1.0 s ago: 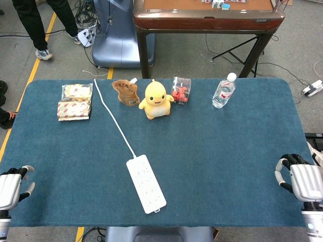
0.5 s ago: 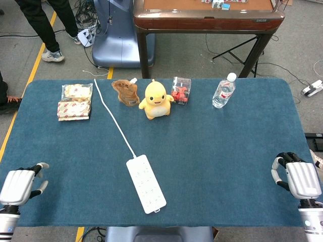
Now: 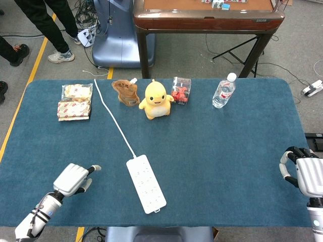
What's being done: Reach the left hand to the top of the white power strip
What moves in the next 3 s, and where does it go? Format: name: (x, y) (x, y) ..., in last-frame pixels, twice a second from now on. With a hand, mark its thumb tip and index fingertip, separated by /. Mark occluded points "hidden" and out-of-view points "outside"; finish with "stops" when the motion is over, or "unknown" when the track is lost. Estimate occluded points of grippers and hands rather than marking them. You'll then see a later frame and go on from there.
left robot hand: (91, 179)/(100, 169) (115, 175)/(125, 166) (123, 172)/(132, 164) (127, 172)/(137, 163) (128, 172)/(138, 163) stops

